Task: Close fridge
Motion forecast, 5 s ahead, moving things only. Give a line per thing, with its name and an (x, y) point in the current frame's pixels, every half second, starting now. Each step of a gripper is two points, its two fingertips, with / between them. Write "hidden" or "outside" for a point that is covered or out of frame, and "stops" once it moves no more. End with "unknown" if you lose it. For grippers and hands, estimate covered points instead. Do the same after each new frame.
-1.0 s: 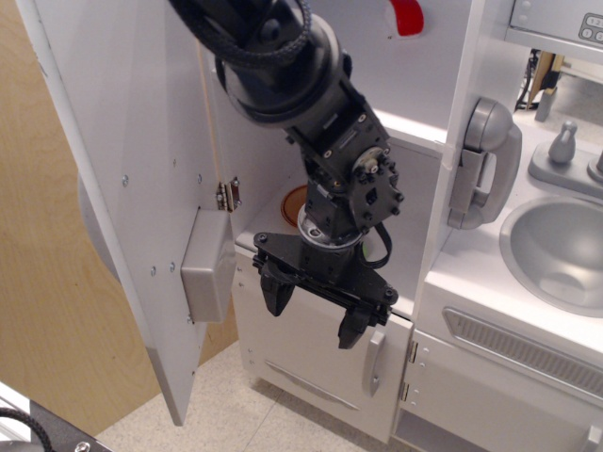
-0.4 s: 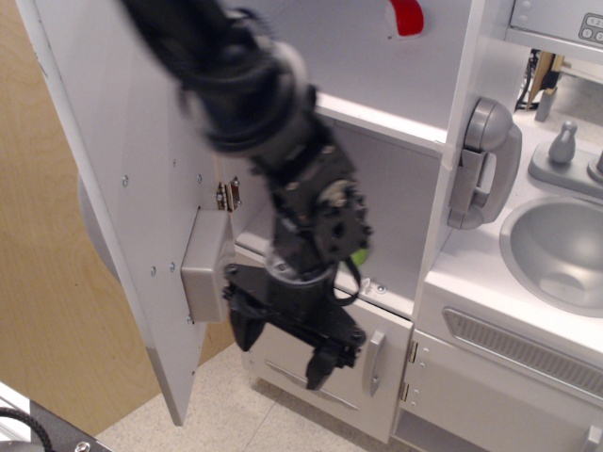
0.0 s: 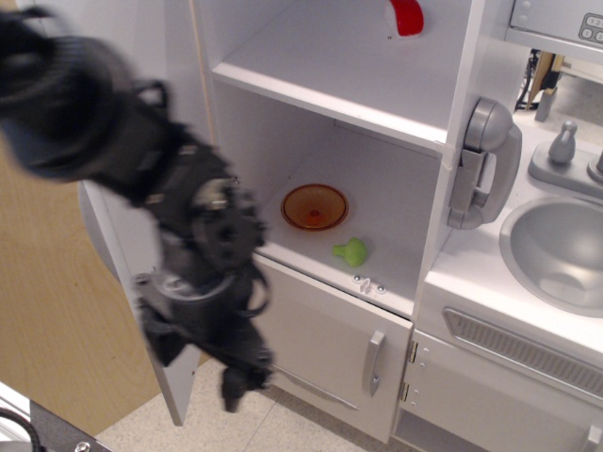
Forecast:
white toy fridge door: (139, 169) (139, 169) (139, 169) (141, 169) (149, 169) (199, 175) (236, 177) (242, 177) (242, 177) (285, 161) (322, 145)
black two-finger gripper: (166, 364)/(231, 410) (85, 364)/(140, 412) (27, 335)/(78, 379) (22, 286)/(73, 321) (33, 278)/(87, 311) (98, 298)/(158, 333) (132, 278)/(195, 309) (87, 233)/(149, 255) (124, 185)/(189, 199) (201, 171)/(265, 183) (264, 140)/(327, 149)

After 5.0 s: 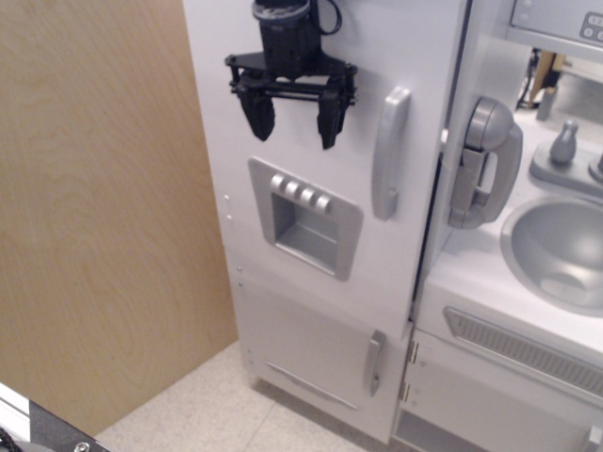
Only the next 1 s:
black two-finger gripper: (264, 140)/(327, 149) (265, 134)/(328, 141) (241, 162)/(306, 174)

